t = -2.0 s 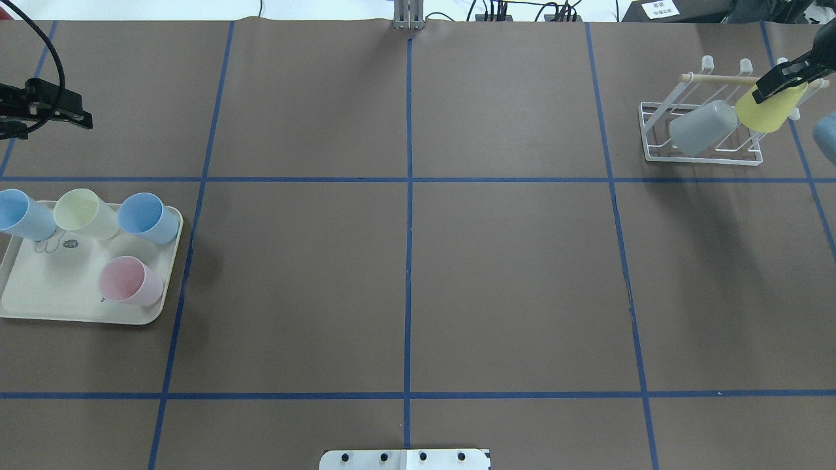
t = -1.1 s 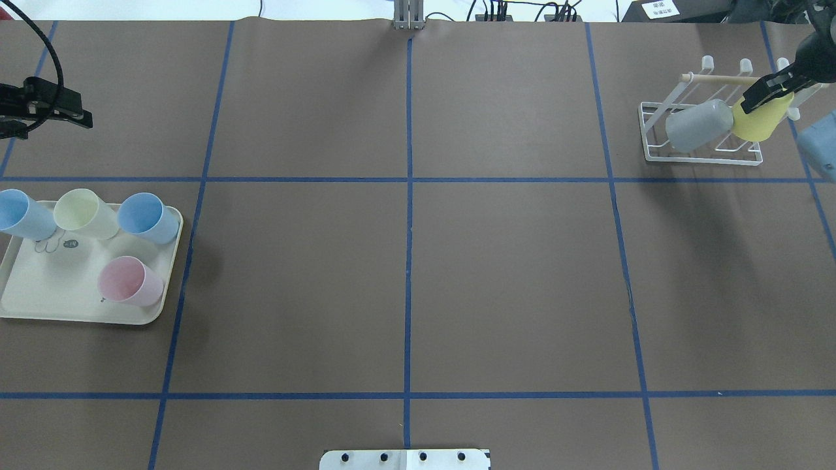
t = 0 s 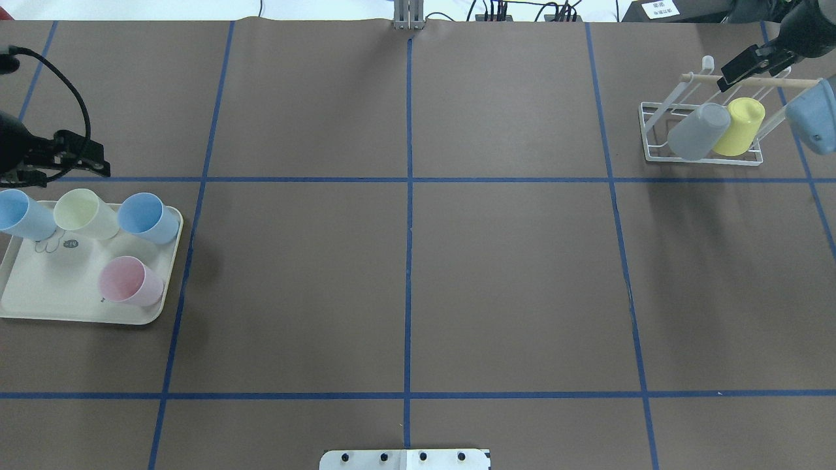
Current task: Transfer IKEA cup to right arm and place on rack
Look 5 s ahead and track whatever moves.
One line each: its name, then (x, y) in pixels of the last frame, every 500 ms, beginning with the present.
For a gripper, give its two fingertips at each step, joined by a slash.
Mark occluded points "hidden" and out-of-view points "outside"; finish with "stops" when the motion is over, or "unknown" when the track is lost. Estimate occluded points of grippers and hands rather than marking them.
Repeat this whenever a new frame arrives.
pink cup: (131, 282) (131, 282) (131, 282) (131, 282) (131, 282) (137, 285) (173, 254) (224, 216) (278, 200) (332, 183) (362, 164)
robot's left gripper: (46, 180)/(105, 171) (64, 243)/(119, 234) (73, 256)/(117, 250) (87, 272)/(125, 267) (100, 283)/(125, 280) (113, 290)/(116, 290) (123, 271)/(124, 271) (205, 225)/(206, 224) (288, 224)/(289, 223) (332, 214)/(333, 213) (344, 197)/(344, 195)
robot's right gripper: (721, 87)/(767, 72) (720, 79)/(765, 66) (718, 80)/(763, 67) (717, 82)/(762, 69) (717, 85)/(761, 72) (717, 85)/(761, 73) (684, 83)/(729, 75) (604, 84)/(646, 94) (555, 104)/(583, 127) (520, 150)/(522, 179) (477, 203)/(463, 230)

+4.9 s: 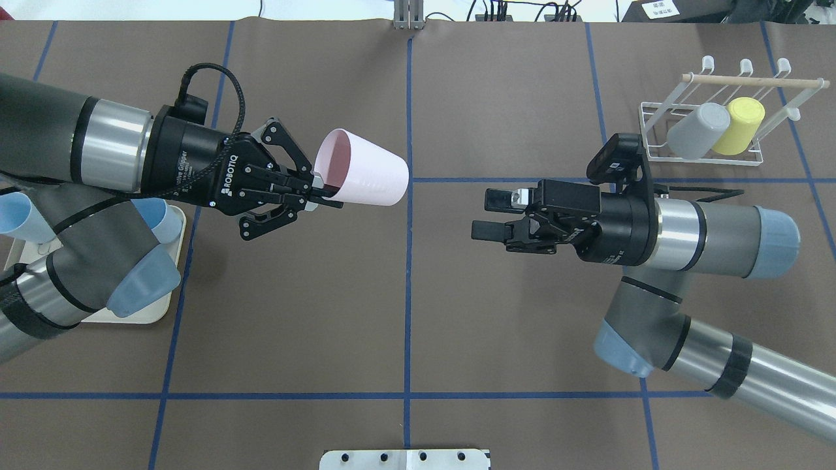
pink cup: (362, 168) (362, 145) (361, 139) (361, 136) (363, 140) (366, 144) (367, 145) (366, 147) (397, 142) (459, 145) (568, 151)
robot's left gripper: (343, 200)/(344, 198) (346, 182)/(346, 179) (345, 170)/(345, 168) (345, 171)/(345, 169) (348, 178)/(348, 175) (350, 182)/(350, 180) (350, 185)/(350, 182) (349, 198)/(349, 183) (316, 213)/(316, 123) (268, 206)/(276, 133) (254, 194)/(274, 137)
robot's right gripper: (485, 197)/(473, 225) (448, 190)/(431, 219) (421, 162)/(401, 196) (412, 148)/(392, 184) (408, 137)/(387, 176) (402, 132)/(382, 170) (398, 128)/(380, 163) (395, 126)/(380, 155) (407, 118)/(391, 147) (474, 131)/(471, 146) (575, 143)/(588, 146)

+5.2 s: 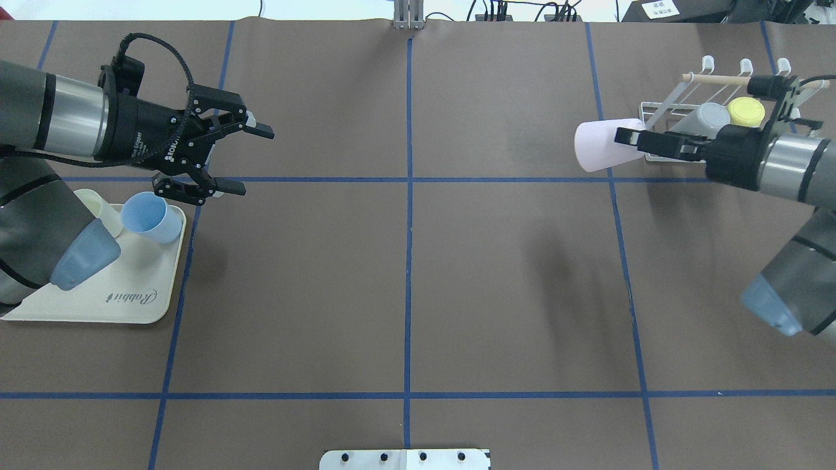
pink cup: (609, 144) (752, 107) (792, 101) (818, 99) (820, 103) (811, 109) (792, 118) (781, 123) stops
robot's left gripper: (247, 187)/(272, 136) (224, 173)/(256, 130) (209, 170)/(245, 130) (205, 170)/(241, 132) (200, 166)/(237, 129) (199, 164)/(237, 127) (181, 164)/(222, 131) (52, 179)/(106, 165) outside/(27, 204) outside/(5, 210) outside/(4, 209)
robot's right gripper: (617, 134)/(636, 135) (756, 98)/(786, 94) outside outside (823, 80)/outside (808, 92)/outside (793, 94)/(834, 87) (776, 86)/(821, 79) (732, 71)/(778, 67) (714, 70)/(761, 67) (706, 71)/(752, 69)

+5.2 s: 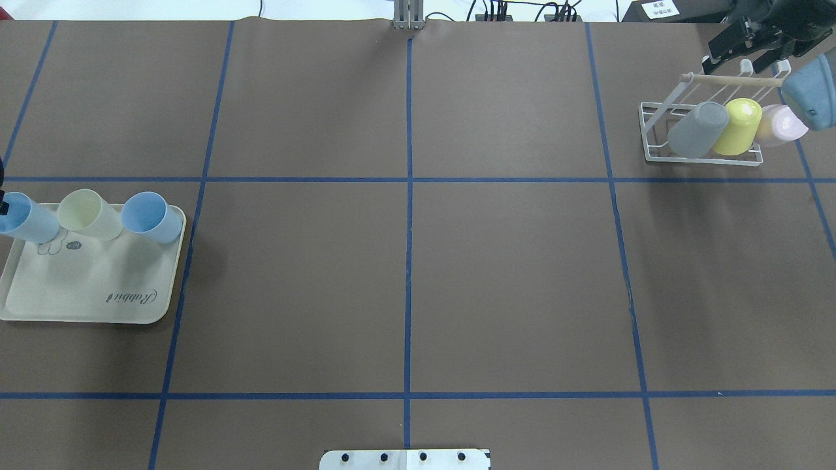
light blue cup: (25, 217) (24, 215) (26, 213) hidden (27, 96) (106, 64) (220, 66) (305, 82) (339, 109) (352, 126) (360, 137)
robot's left gripper: outside/(4, 210) outside outside outside outside (100, 86)/(101, 85) (187, 75)/(187, 74) (271, 108)/(272, 107) (307, 144)/(307, 142) (326, 164)/(326, 162) (331, 176)/(331, 174)
robot's right gripper: (705, 71)/(752, 69) (698, 72)/(745, 71) (682, 80)/(728, 79) (620, 78)/(668, 80) (535, 82)/(581, 96) (458, 97)/(491, 131) (417, 140)/(431, 181) (416, 144)/(421, 190) (420, 154)/(412, 202) stops

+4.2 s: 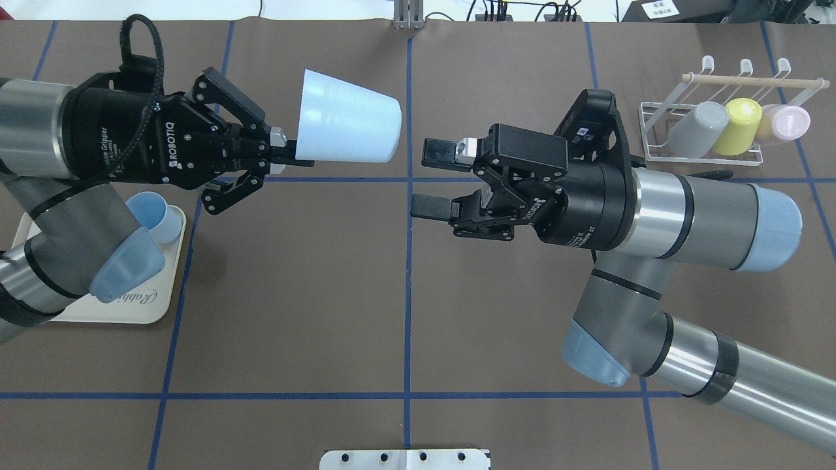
light blue cup: (347, 119) (355, 130) (363, 142) (370, 153) (373, 153) (375, 151) (389, 142) (432, 120) (518, 80) (594, 46) (652, 26)
robot's left gripper: (315, 154)/(315, 152) (328, 168)/(328, 166) (333, 183)/(333, 180) (338, 193)/(338, 191) (343, 194)/(343, 192) (344, 195)/(344, 193) (324, 208)/(327, 160) (233, 155)/(233, 71) (163, 103)/(185, 49) (104, 84)/(136, 48) (70, 85)/(112, 64)
robot's right gripper: (421, 154)/(411, 202) (421, 153)/(409, 201) (419, 143)/(407, 193) (417, 138)/(404, 189) (413, 142)/(401, 191) (404, 149)/(396, 185) (408, 143)/(400, 179) (460, 119)/(453, 150) (531, 111)/(537, 125) (609, 10)/(631, 22) outside

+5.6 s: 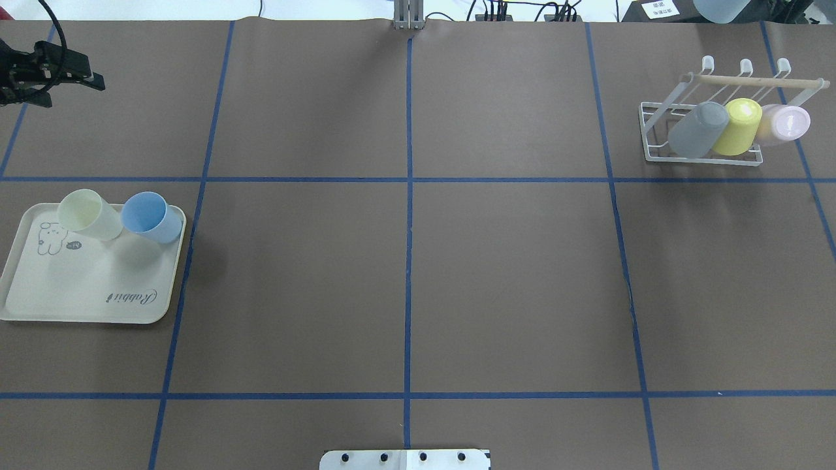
light blue cup: (722, 3) (716, 11) (713, 21) (714, 33) (718, 46) (710, 57) (697, 73) stops
pale green cup: (90, 214) (90, 214) (90, 214) (90, 214) (90, 214) (90, 214) (90, 214) (90, 214) (90, 214) (87, 210) (78, 198)
robot's left gripper: (51, 99)/(100, 84) (37, 109)/(88, 94) (36, 112)/(87, 97) (37, 111)/(87, 96) (38, 112)/(89, 97) (38, 117)/(88, 102) (24, 154)/(77, 143) (27, 195)/(80, 190) (30, 207)/(82, 202) (33, 213)/(79, 207) (60, 215)/(76, 213)
robot's right gripper: outside outside (711, 16)/(741, 3) (712, 30)/(740, 17) (714, 43)/(741, 31) (706, 56)/(733, 44) (696, 57)/(734, 39) (692, 48)/(730, 31) stops

